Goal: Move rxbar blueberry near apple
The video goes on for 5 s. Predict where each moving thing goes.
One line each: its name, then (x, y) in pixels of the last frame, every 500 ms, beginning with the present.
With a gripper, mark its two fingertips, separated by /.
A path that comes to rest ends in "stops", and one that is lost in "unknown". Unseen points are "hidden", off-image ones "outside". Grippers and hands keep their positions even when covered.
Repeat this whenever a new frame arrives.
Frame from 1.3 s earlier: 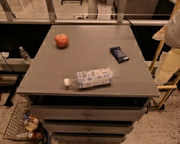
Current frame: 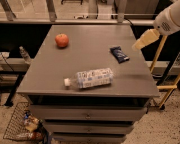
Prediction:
dark blue rxbar blueberry bar: (119, 55) (119, 55) (119, 55) (119, 55) (119, 55) (119, 55) (119, 55) (119, 55) (120, 54) (119, 53) (117, 49)
robot gripper with yellow fingers: (133, 49)/(137, 45) (128, 52)/(132, 48) (123, 56)/(127, 52) (115, 64)/(119, 58) (111, 65)/(117, 59) (110, 63)/(118, 57) (109, 60)/(119, 54) (112, 58)/(120, 53) (114, 57)/(120, 53) (115, 55)/(119, 52) (113, 51)/(116, 47)

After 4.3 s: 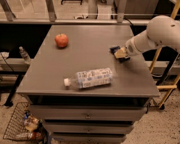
dark blue rxbar blueberry bar: (120, 54) (117, 50) (115, 46) (111, 44) (99, 44) (93, 42) (88, 42) (84, 44) (80, 45) (77, 46) (76, 47)
robot gripper with yellow fingers: (115, 56)/(119, 53) (113, 52)/(117, 49) (112, 48)/(115, 45) (107, 46)/(111, 43) (96, 47)/(99, 43) (90, 45)/(93, 41) (85, 45)/(88, 41) (82, 47)/(84, 43) (78, 48)/(81, 44) (76, 49)/(78, 45) (75, 51)/(78, 45)

